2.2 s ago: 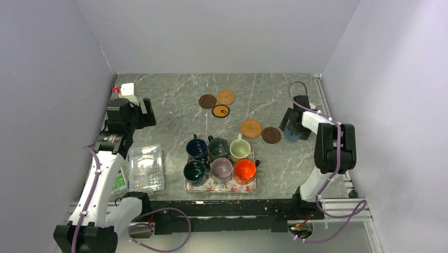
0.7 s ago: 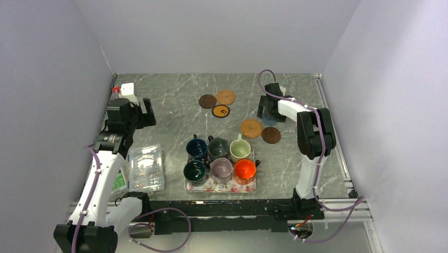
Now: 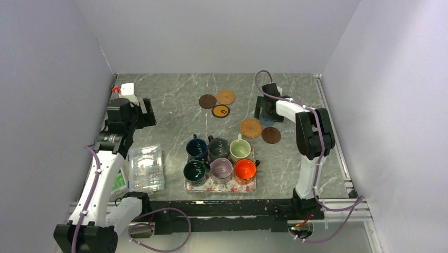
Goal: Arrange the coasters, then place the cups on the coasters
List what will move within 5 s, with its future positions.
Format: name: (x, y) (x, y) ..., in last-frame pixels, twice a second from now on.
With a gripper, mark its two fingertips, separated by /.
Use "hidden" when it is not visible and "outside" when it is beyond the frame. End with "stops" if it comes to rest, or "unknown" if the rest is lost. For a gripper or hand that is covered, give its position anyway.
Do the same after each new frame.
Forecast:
light green mug: (240, 150) (240, 150) (240, 150) (240, 150) (240, 150) (242, 149) (250, 135) (262, 118) (267, 111) stops
robot's right gripper: (258, 118)/(275, 121) (258, 119)/(275, 121) (257, 111)/(274, 112) (247, 130)/(261, 129) (243, 145)/(254, 143) (249, 149)/(250, 148) (255, 134)/(255, 134) (274, 114)/(275, 114) (276, 110)/(277, 110) stops

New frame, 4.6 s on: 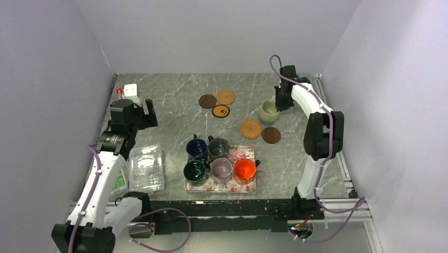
robot's right gripper: (279, 110)/(279, 110) (278, 111)/(278, 111) (278, 111)/(278, 111) (272, 109)/(285, 110) (253, 112)/(270, 108) (239, 156)/(250, 148) (240, 164)/(250, 156) (242, 164)/(249, 158) (247, 161)/(249, 160) (252, 162)/(253, 162) (251, 164)/(259, 162)

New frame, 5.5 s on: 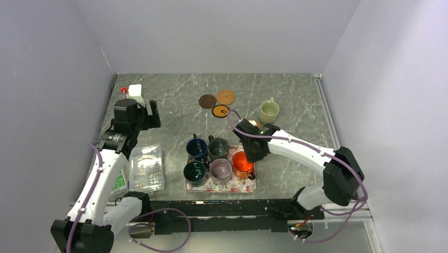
orange mug: (243, 165) (263, 150) (273, 139) (276, 133) (275, 133) (275, 132) stops
robot's right gripper: (253, 160)/(254, 160) (272, 148)/(273, 148) (288, 138)/(288, 138) (287, 135)/(287, 135) (286, 136)/(286, 136) (285, 133)/(286, 133) (285, 131)/(286, 132) (285, 131)/(285, 131) (284, 131)/(284, 131) (283, 130)/(285, 131) (281, 128)/(289, 130)

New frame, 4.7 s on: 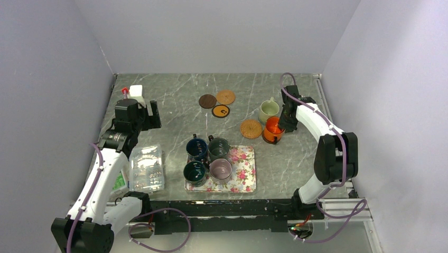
dark grey mug: (218, 149) (218, 149) (218, 149) (218, 149) (223, 146) (233, 139) (239, 152) (241, 156) (241, 156) (241, 156) (244, 154)
robot's right gripper: (283, 130)/(286, 131) (282, 126)/(290, 129) (268, 121)/(280, 123) (231, 142)/(244, 143) (226, 148)/(230, 148) (240, 137)/(241, 137) (250, 149)/(250, 148) (244, 146)/(254, 140) (249, 150)/(263, 152) (248, 156)/(256, 159) (256, 152)/(257, 152)

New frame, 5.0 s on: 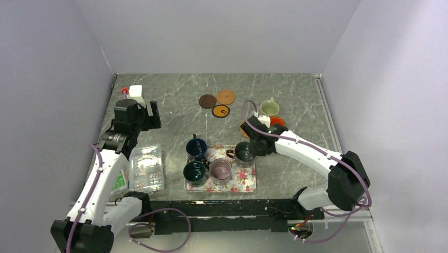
robot's right gripper: (256, 153)/(256, 153) (255, 145)/(256, 145) (252, 149)/(252, 149) (243, 144)/(252, 137) (251, 136)/(266, 136) (250, 149)/(258, 151) (252, 152)/(253, 152) (253, 144)/(253, 144) (248, 144)/(254, 139) (253, 142)/(261, 140) (251, 149)/(257, 149)

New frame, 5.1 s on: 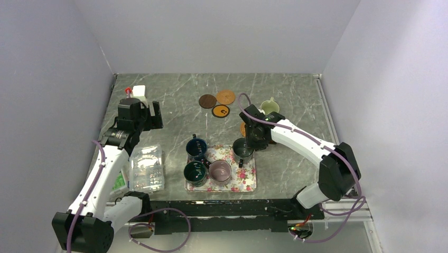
dark grey mug: (243, 151) (242, 151) (244, 131) (250, 127) stops
robot's right gripper: (250, 150)/(256, 149) (253, 148)/(254, 148) (256, 128)/(257, 128) (260, 123)/(260, 123) (260, 121)/(261, 121) (261, 120)/(261, 120) (262, 120)/(262, 120) stops

